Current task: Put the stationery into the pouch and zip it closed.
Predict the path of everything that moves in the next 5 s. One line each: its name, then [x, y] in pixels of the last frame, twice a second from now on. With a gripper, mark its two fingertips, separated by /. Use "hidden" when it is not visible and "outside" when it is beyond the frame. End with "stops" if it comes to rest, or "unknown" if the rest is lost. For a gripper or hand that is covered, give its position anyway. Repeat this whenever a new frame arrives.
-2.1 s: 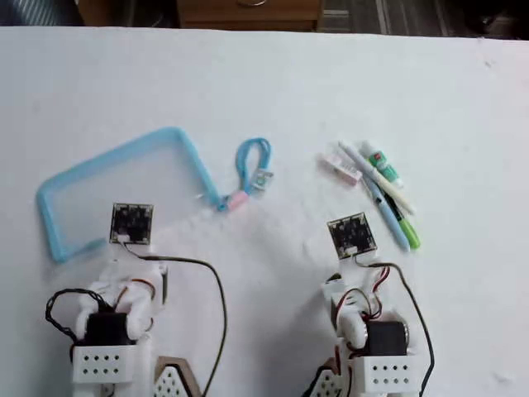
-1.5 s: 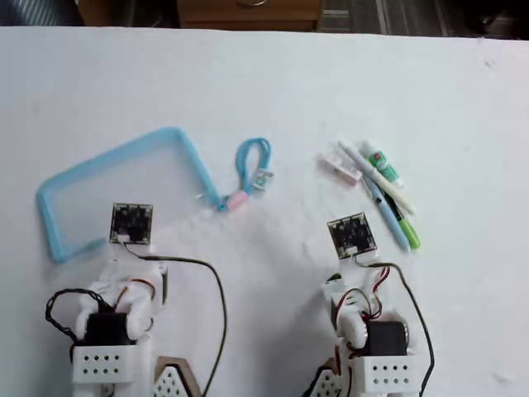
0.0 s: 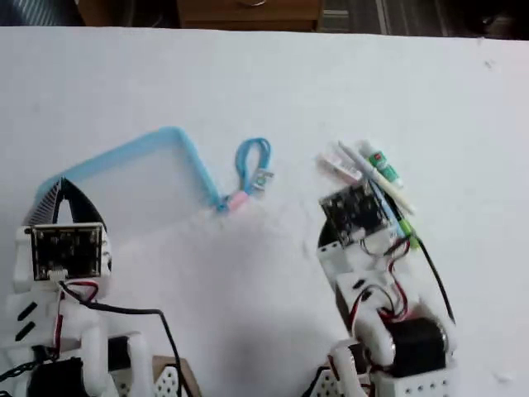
clear pouch with blue trim: [126, 194] [126, 194] [126, 194] [125, 194] [124, 194] [136, 181] [169, 161] [171, 163] stops
left gripper: [65, 178]/[61, 178] [59, 189]/[51, 191] [68, 208]/[58, 210] [70, 215]/[59, 218] [70, 217]/[59, 219] [98, 200]/[85, 201] [169, 157]/[150, 157] [188, 153]/[153, 154] [207, 148]/[155, 150] [226, 144]/[157, 146] [202, 134]/[148, 139]
right gripper: [331, 216]/[337, 213] [256, 215]/[265, 209] [234, 192]/[255, 188] [233, 177]/[259, 180] [246, 175]/[253, 177] [237, 127]/[245, 129] [233, 69]/[241, 70] [229, 71]/[236, 72] [224, 73]/[232, 73] [220, 74]/[227, 74] [216, 71]/[224, 71]

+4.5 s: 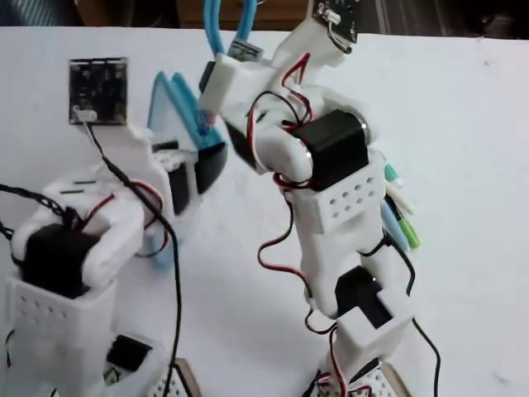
clear pouch with blue trim: [173, 167] [172, 165] [174, 168] [162, 167] [158, 167] [167, 178] [175, 223] [187, 233] [186, 206] [170, 201] [174, 194]
left gripper: [226, 144]/[157, 146] [202, 134]/[148, 139] [203, 141]/[153, 143] [219, 151]/[170, 149] [159, 159]/[127, 156] [79, 159]/[66, 158] [112, 123]/[99, 122] [79, 98]/[71, 109] [13, 123]/[2, 141] [44, 163]/[9, 172] [70, 146]/[20, 167]
right gripper: [220, 74]/[227, 74] [216, 71]/[224, 71] [203, 65]/[211, 65] [195, 59]/[202, 59] [198, 69]/[206, 69] [199, 89]/[206, 89] [176, 108]/[185, 107] [169, 105]/[179, 104] [172, 90]/[181, 90] [166, 99]/[173, 100] [177, 93]/[185, 94]

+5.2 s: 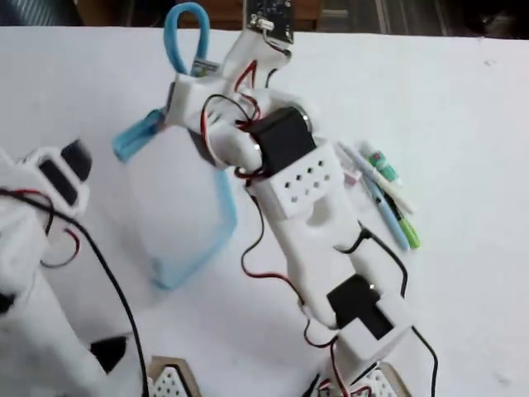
clear pouch with blue trim: [175, 191] [173, 190] [172, 189] [175, 188] [193, 190] [198, 190] [200, 192] [199, 197] [198, 203] [199, 207] [199, 208]
left gripper: [80, 139]/[25, 165] [97, 126]/[56, 145] [104, 119]/[81, 131] [105, 127]/[97, 130] [138, 131]/[130, 133] [145, 135]/[137, 137] [144, 143]/[137, 144] [136, 155]/[129, 156] [130, 167]/[124, 167] [132, 172]/[125, 172] [135, 173]/[128, 173]
right gripper: [182, 91]/[189, 92] [177, 96]/[185, 97] [174, 100]/[182, 101] [181, 97]/[188, 98] [222, 79]/[230, 80] [275, 74]/[282, 77] [305, 79]/[312, 81] [305, 94]/[312, 96] [313, 104]/[320, 105] [319, 120]/[333, 120] [356, 144]/[382, 137]

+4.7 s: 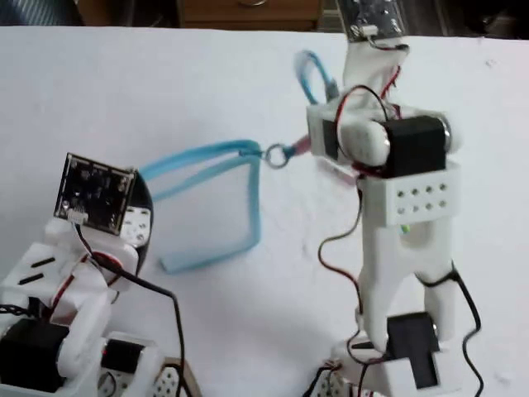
pink and white eraser: [341, 168] [341, 168] hidden hidden hidden hidden hidden [222, 92] [203, 122] [190, 149] hidden
white pen: hidden [378, 178] hidden hidden hidden [360, 191] [360, 191] hidden [360, 191] stops
right gripper: [321, 128]/[339, 127] [377, 156]/[399, 143] [355, 172]/[375, 150] [331, 175]/[346, 154] [335, 170]/[345, 156] [335, 141]/[347, 128] [310, 102]/[328, 94] [222, 90]/[247, 86] [187, 120]/[211, 114] [176, 150]/[200, 138] [187, 144]/[231, 129]

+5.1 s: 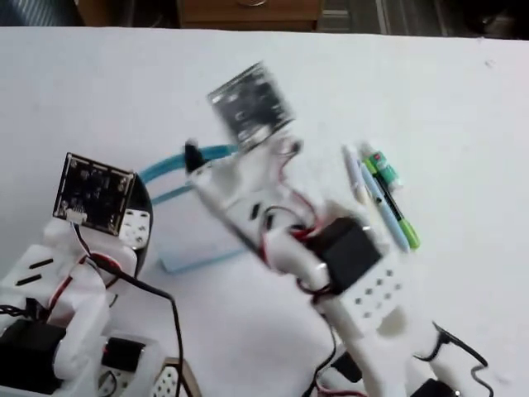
white pen: [360, 191] [360, 191] hidden hidden [360, 174] [358, 121] [330, 103] [288, 105] [249, 90] [210, 75] [237, 155]
right gripper: [190, 141]/[240, 126] [351, 128]/[376, 120] [343, 167]/[363, 157] [346, 153]/[361, 146] [349, 139]/[359, 136] [349, 75]/[363, 73] [337, 47]/[360, 49] [304, 40]/[328, 46] [258, 24]/[280, 29] [212, 7]/[233, 12] [229, 95]/[250, 94]

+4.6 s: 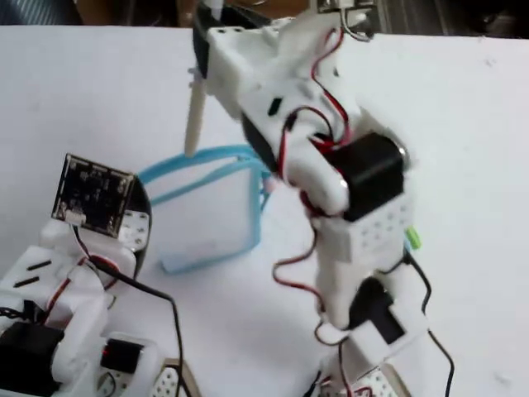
white pen: [203, 72] [246, 176] [256, 203] [218, 113] [212, 135] [215, 185] [217, 225] stops
light blue pen: [384, 208] hidden hidden hidden hidden hidden hidden hidden [384, 208] [384, 208] [378, 193]
right gripper: [203, 4]/[223, 8] [236, 118]/[257, 115] [244, 153]/[265, 147] [214, 70]/[235, 64] [246, 58]/[275, 55] [293, 62]/[333, 63] [335, 79]/[380, 81] [353, 142]/[388, 136] [371, 206]/[397, 191] [373, 205]/[395, 193] [371, 191]/[388, 182]

